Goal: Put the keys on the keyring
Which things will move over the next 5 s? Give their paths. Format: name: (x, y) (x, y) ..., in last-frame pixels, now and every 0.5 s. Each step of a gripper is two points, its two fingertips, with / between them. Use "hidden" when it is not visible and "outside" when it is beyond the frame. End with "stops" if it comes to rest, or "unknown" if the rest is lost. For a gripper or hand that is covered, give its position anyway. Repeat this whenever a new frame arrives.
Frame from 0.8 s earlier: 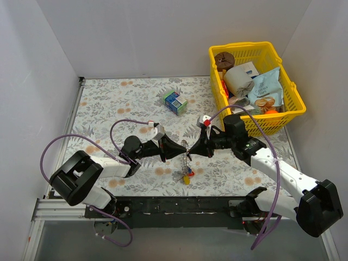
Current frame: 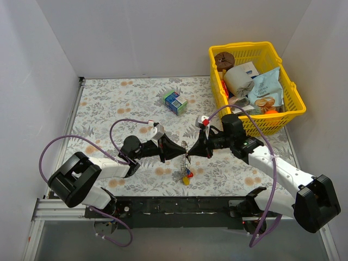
large metal keyring disc: (184, 156) (184, 155) (183, 154) (182, 154) (183, 154) (179, 151) (175, 149) (172, 157) (168, 156) stops
key with black tag: (188, 158) (188, 159) (188, 159) (186, 159) (187, 158) (184, 154) (180, 150) (182, 153) (186, 154) stops
key with blue tag: (188, 171) (186, 172) (185, 172) (184, 172) (187, 171) (184, 168) (180, 165) (180, 165) (186, 167) (188, 166) (188, 166)
key with yellow tag: (186, 180) (184, 179) (181, 178) (179, 178) (182, 178) (180, 175) (176, 173) (173, 176) stops
key with red tag: (190, 175) (188, 175) (185, 176) (182, 177) (184, 175) (181, 173) (176, 171) (167, 175) (163, 177) stops
robot's left gripper: (187, 150)/(187, 151) (187, 150)/(187, 151) (186, 149)/(186, 150) (186, 149)/(186, 150) (185, 147)/(186, 148) (184, 143)/(185, 145) (177, 141)/(178, 142) (182, 143)/(183, 144) (177, 134)/(188, 145) (158, 123)/(175, 128) (143, 134)/(161, 133)
robot's right gripper: (188, 153)/(188, 153) (187, 153)/(187, 153) (186, 153)/(186, 153) (185, 153)/(185, 153) (187, 152)/(188, 144) (192, 148)/(200, 132) (191, 147)/(199, 133) (191, 148)/(199, 134) (191, 148)/(200, 134) (193, 144)/(204, 132) (202, 141)/(217, 135)

